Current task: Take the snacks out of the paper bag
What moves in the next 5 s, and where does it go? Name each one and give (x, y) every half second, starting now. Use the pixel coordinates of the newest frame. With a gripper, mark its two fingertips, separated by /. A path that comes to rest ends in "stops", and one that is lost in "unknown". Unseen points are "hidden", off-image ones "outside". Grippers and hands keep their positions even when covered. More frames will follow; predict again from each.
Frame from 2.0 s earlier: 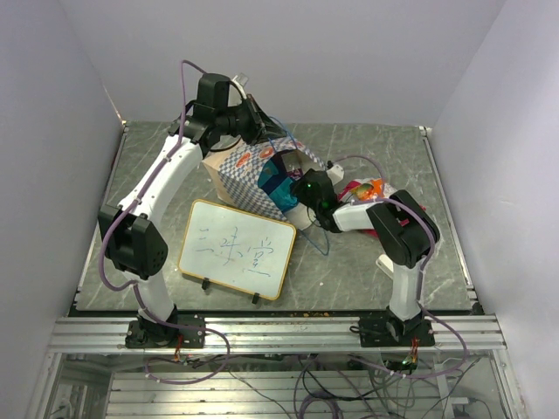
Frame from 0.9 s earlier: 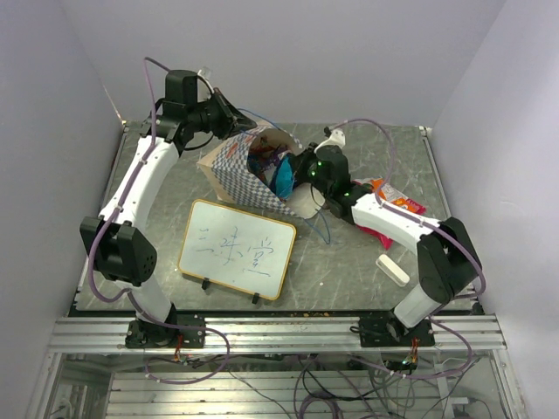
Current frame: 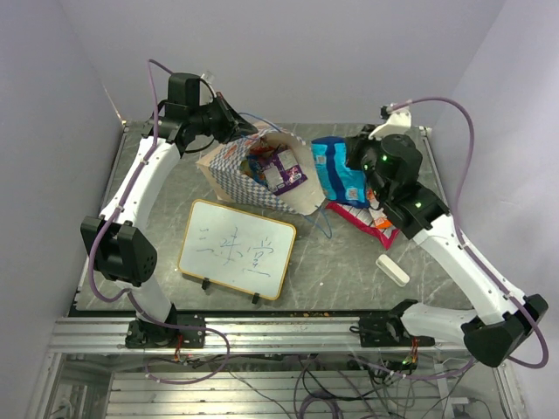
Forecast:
large blue snack bag: (341, 172) (368, 173) (376, 193) (389, 199) (388, 203) (372, 230) (368, 235) stops
green snack bag: (249, 169) (249, 169) (249, 169) (249, 169) (249, 170) (253, 176) stops
robot's left gripper: (254, 130)/(256, 128) (254, 132)/(256, 130) (253, 132)/(255, 130) (253, 132)/(255, 130) (255, 133)/(257, 131) (270, 137)/(272, 135) (272, 138)/(275, 136) (274, 138)/(277, 135) (276, 140)/(278, 138) (281, 143)/(283, 141) (282, 144)/(284, 142)
robot's right gripper: (348, 137)/(349, 138) (378, 141)/(379, 141) (409, 172)/(410, 173) (419, 192)/(420, 193) (418, 188)/(423, 194) (417, 157)/(431, 169) (342, 167)/(360, 163) (297, 188)/(309, 188) (297, 187)/(302, 191) (298, 184)/(304, 191) (297, 183)/(298, 184)

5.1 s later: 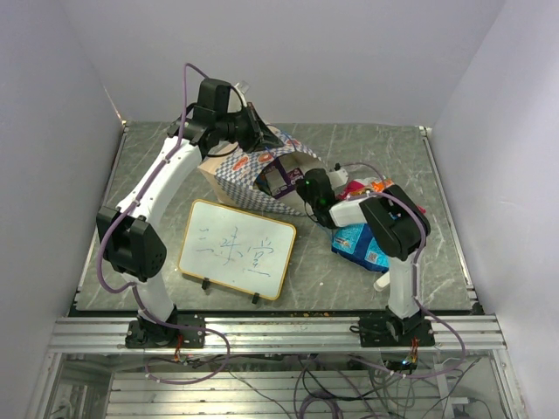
checkered paper bag: (262, 172) (261, 170) (261, 169) (264, 168) (264, 167) (263, 166) (260, 160) (255, 156) (253, 156) (265, 169) (267, 175)
purple candy bag: (283, 175) (298, 176) (311, 175) (348, 177) hidden (374, 212) stops
robot's left gripper: (281, 145)/(284, 143) (272, 142)/(274, 139) (267, 146)/(270, 143) (265, 144)/(268, 142) (265, 144)/(267, 142) (254, 132)/(256, 130) (236, 114)/(239, 112) (216, 80)/(219, 79) (282, 83)/(285, 82) (290, 138)/(292, 138) (285, 138)/(288, 138)
robot's right gripper: (298, 181)/(298, 182) (302, 169)/(303, 170) (314, 161)/(315, 161) (362, 167)/(363, 167) (396, 194)/(397, 194) (360, 198)/(361, 198) (342, 188)/(364, 190) (304, 179)/(324, 179) (283, 177)/(298, 178) (311, 194)/(331, 192) (283, 195)/(293, 186)

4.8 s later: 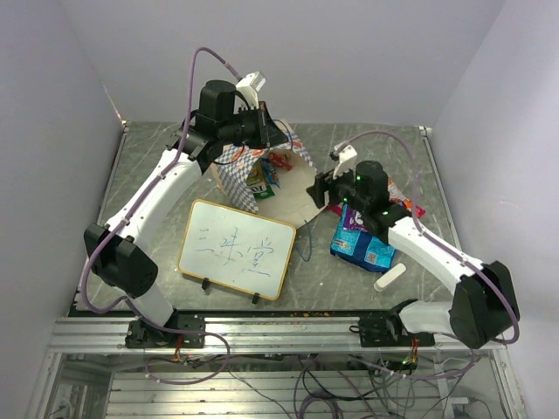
small blue candy packet: (270, 173) (272, 173) (270, 176) (269, 178) (272, 179) (291, 181) (322, 179) hidden hidden hidden (374, 191)
robot's left gripper: (286, 138)/(289, 138) (283, 141)/(285, 141) (279, 136)/(282, 136) (270, 137)/(273, 136) (265, 140)/(268, 138) (264, 140)/(266, 138) (264, 137)/(267, 136) (265, 133)/(268, 131) (266, 136)/(269, 134) stops
robot's right gripper: (307, 189)/(324, 180) (266, 194)/(274, 187) (268, 182)/(279, 173) (266, 176)/(272, 170) (274, 180)/(275, 180) (288, 190)/(289, 189) (352, 184)/(353, 184) (374, 197)/(375, 197) (369, 204)/(376, 203) (339, 185)/(353, 179) (272, 193)/(282, 185)

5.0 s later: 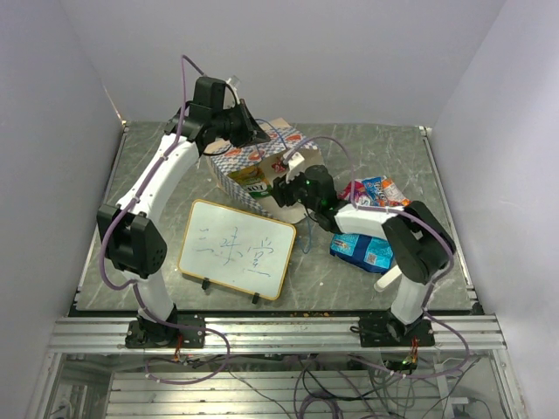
green snack bag: (251, 180) (245, 177) (241, 169) (241, 166) (254, 172) (254, 174) (250, 175) hidden (273, 184) (298, 194) (347, 207)
robot's left gripper: (267, 139)/(270, 137) (272, 138)/(274, 136) (274, 141)/(276, 139) (270, 141)/(272, 140) (267, 148)/(269, 147) (267, 150)/(269, 148) (266, 151)/(269, 149) (263, 150)/(265, 148) (258, 146)/(261, 144) (261, 145)/(263, 143) (262, 143)/(265, 141)
robot's right gripper: (268, 190)/(278, 182) (249, 196)/(259, 182) (240, 184)/(255, 167) (254, 177)/(255, 176) (269, 178)/(269, 177) (257, 190)/(268, 176) (246, 191)/(253, 176) (257, 186)/(257, 185) (270, 181)/(270, 180) (300, 177)/(301, 176) (343, 184)/(344, 184)

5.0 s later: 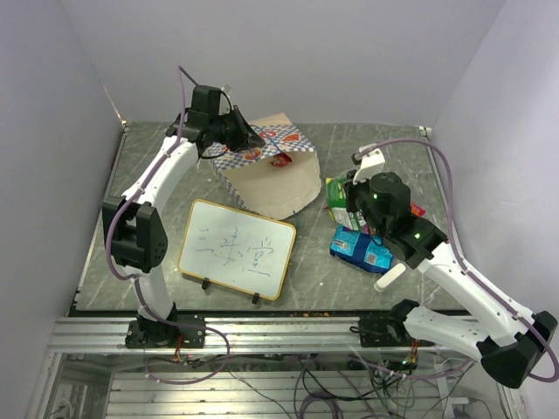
checkered paper bag: (267, 166) (267, 167) (268, 167) (268, 168) (267, 167) (266, 163) (266, 166) (269, 164) (291, 172) (286, 170) (281, 168)
green snack bag: (348, 205) (342, 240) (343, 259) (338, 269) stops
small red candy packet: (280, 160) (280, 160) (280, 160) (281, 161) (281, 160) (279, 155) hidden hidden (280, 174) (283, 192) (313, 153)
robot's left gripper: (262, 143)/(264, 141) (263, 143)/(265, 141) (262, 146)/(264, 144) (272, 144)/(274, 142) (274, 137)/(276, 135) (275, 135)/(277, 133) (277, 138)/(279, 136) (277, 136)/(280, 134) (279, 124)/(281, 122) (287, 116)/(288, 114) (288, 93)/(289, 91)
robot's right gripper: (343, 183)/(344, 183) (341, 217)/(342, 217) (364, 222)/(377, 224) (304, 212)/(316, 197) (279, 193)/(284, 176) (267, 172)/(272, 151) (280, 159)/(285, 149) (275, 162)/(275, 160) (281, 177)/(282, 175) (282, 197)/(283, 195) (318, 154)/(320, 153)

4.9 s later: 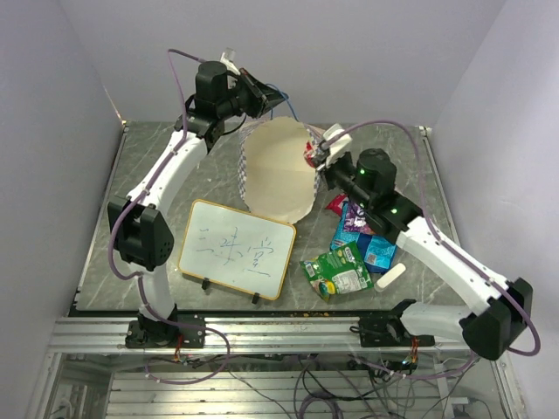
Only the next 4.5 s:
checkered paper bag: (280, 168) (286, 163) (310, 140) (301, 148) (277, 140) (260, 135) (253, 136) stops
small red candy packet: (311, 155) (331, 145) (341, 161) (360, 150) (368, 145) (341, 192) (328, 218) (319, 231) (311, 232) (309, 231)
robot's left gripper: (286, 97)/(288, 95) (308, 83)/(309, 80) (282, 55)/(283, 52) (297, 74)/(297, 71) (245, 96)/(245, 92) (218, 97)/(218, 88) (193, 119)/(200, 90) (174, 160)/(192, 129) (164, 167)/(200, 163) (137, 140)/(179, 143)
robot's right gripper: (313, 158)/(315, 157) (333, 148)/(335, 147) (343, 162)/(345, 162) (362, 166)/(364, 166) (370, 146)/(372, 146) (342, 191)/(344, 191) (327, 223)/(328, 223) (323, 230)/(334, 228) (337, 202)/(372, 203) (412, 167)/(450, 176)

